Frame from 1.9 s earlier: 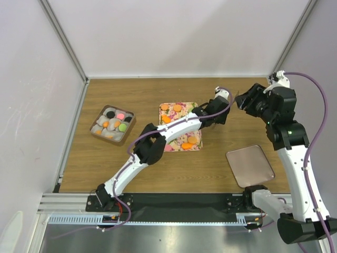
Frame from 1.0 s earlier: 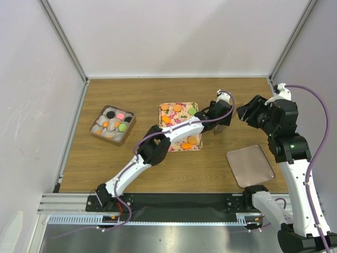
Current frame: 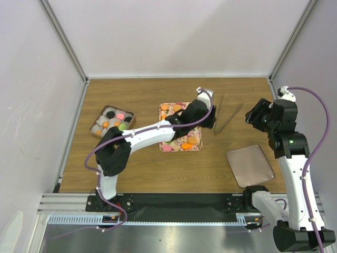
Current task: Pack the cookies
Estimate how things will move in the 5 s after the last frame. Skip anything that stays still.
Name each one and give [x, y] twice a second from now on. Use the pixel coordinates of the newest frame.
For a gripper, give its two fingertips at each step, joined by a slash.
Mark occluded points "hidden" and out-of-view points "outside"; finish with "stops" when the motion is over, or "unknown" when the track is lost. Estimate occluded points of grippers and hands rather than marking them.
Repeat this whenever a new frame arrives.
rose-gold tin lid: [250, 166] [250, 166] [250, 166] [250, 166] [250, 166] [250, 166] [248, 167] [244, 161] [235, 148] [226, 131] [220, 121]
robot's left gripper: [207, 117]/[216, 120] [217, 141]/[224, 145] [223, 147]/[228, 152] [226, 147]/[231, 151] [226, 149]/[231, 153] [227, 150]/[229, 153] [227, 150]/[227, 150] [221, 147]/[221, 147] [211, 136]/[211, 136] [202, 125]/[202, 125] [195, 116]/[195, 116]
robot's right gripper: [248, 114]/[257, 119] [247, 118]/[256, 123] [245, 120]/[254, 125] [245, 120]/[253, 125] [245, 121]/[254, 126] [245, 121]/[254, 126] [245, 120]/[253, 125] [244, 119]/[253, 124] [245, 117]/[254, 122] [242, 121]/[252, 127] [231, 122]/[244, 130]

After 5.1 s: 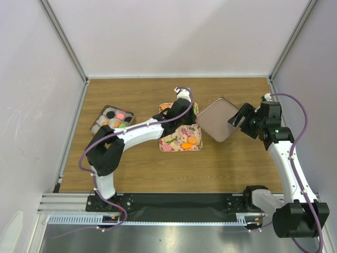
rose-gold tin lid: [220, 119] [217, 118] [215, 116] [213, 113] [191, 95] [171, 94] [167, 98] [166, 99] [164, 100] stops
robot's left gripper: [195, 116]/[195, 116] [195, 119]/[195, 119] [192, 119]/[192, 119] [181, 112]/[190, 112] [162, 121]/[178, 129] [154, 119]/[169, 128] [154, 111]/[167, 119] [158, 107]/[166, 113] [162, 107]/[165, 109] [163, 108]/[164, 109] [159, 106]/[161, 107]
robot's right gripper: [229, 121]/[241, 129] [226, 113]/[232, 118] [226, 112]/[227, 113] [223, 109]/[224, 110] [202, 91]/[203, 91] [181, 87]/[182, 88] [177, 92]/[178, 92] [175, 93]/[176, 94] [173, 93]/[174, 94] [173, 92]/[175, 93] [169, 85]/[180, 91]

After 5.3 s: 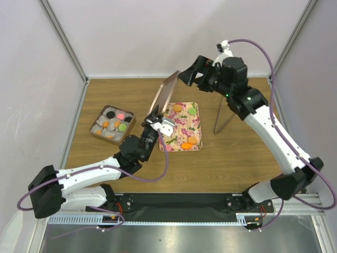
rose-gold tin lid: [164, 95] [146, 100] [141, 106] [137, 103] [136, 99] [137, 98] [141, 93] [148, 87] [151, 90] [150, 95] [150, 95]
robot's left gripper: [159, 105]/[161, 106] [143, 94]/[145, 95] [136, 101]/[136, 101] [128, 94]/[129, 94] [126, 90]/[126, 90] [125, 90]/[125, 89] [116, 90]/[120, 85] [90, 90]/[98, 82] [84, 105]/[89, 100] [84, 117]/[85, 115] [94, 123]/[94, 122]
robot's right gripper: [180, 75]/[195, 80] [192, 77]/[203, 75] [167, 93]/[171, 89] [154, 94]/[153, 94] [147, 95]/[145, 96] [145, 93]/[144, 93] [148, 86]/[148, 87] [160, 79]/[160, 80] [157, 87]/[156, 87] [156, 90]/[156, 91] [157, 91]/[157, 91]

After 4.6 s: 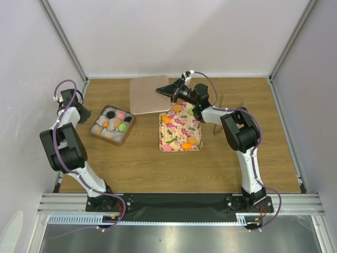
rose-gold tin lid: [150, 95] [150, 97] [146, 103] [139, 110] [135, 117] [127, 119] [126, 121] [127, 123] [129, 125] [130, 125] [133, 126]
square tin of cookies in paper cups: [113, 125] [118, 126] [128, 129] [131, 130] [131, 130] [131, 130] [131, 130] [131, 130] [131, 130] [132, 130] [134, 130]
robot's left gripper: [86, 119]/[87, 118] [98, 128]/[98, 128] [108, 132]/[108, 132] [111, 132]/[111, 132] [94, 125]/[99, 118] [99, 122]/[104, 115] [102, 123]/[107, 115] [105, 124]/[110, 117] [108, 125]/[113, 119] [109, 126]/[114, 120] [110, 127]/[115, 121]
robot's right gripper: [157, 90]/[157, 91] [157, 92]/[157, 93] [151, 97]/[151, 98] [145, 105]/[145, 106] [141, 111]/[141, 112] [132, 114]/[132, 115] [132, 116]/[132, 117] [133, 118]/[134, 119] [136, 120]/[136, 121] [139, 119]/[140, 121] [145, 121]/[146, 122]

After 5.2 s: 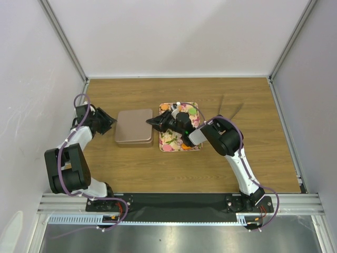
robot's left gripper: [111, 127]/[116, 121] [111, 127]/[116, 122] [112, 127]/[117, 122] [114, 126]/[119, 121] [114, 127]/[120, 122] [115, 125]/[122, 120] [116, 124]/[122, 119] [113, 121]/[120, 116] [110, 121]/[118, 115] [103, 94]/[114, 88] [114, 118]/[126, 117]
robot's right gripper: [147, 121]/[148, 122] [151, 120]/[152, 121] [156, 120]/[157, 122] [158, 119]/[160, 124] [150, 113]/[157, 118] [152, 118]/[158, 122] [151, 118]/[156, 121] [148, 120]/[152, 122] [146, 120]/[154, 124] [157, 101]/[169, 105] [202, 105]/[218, 106]

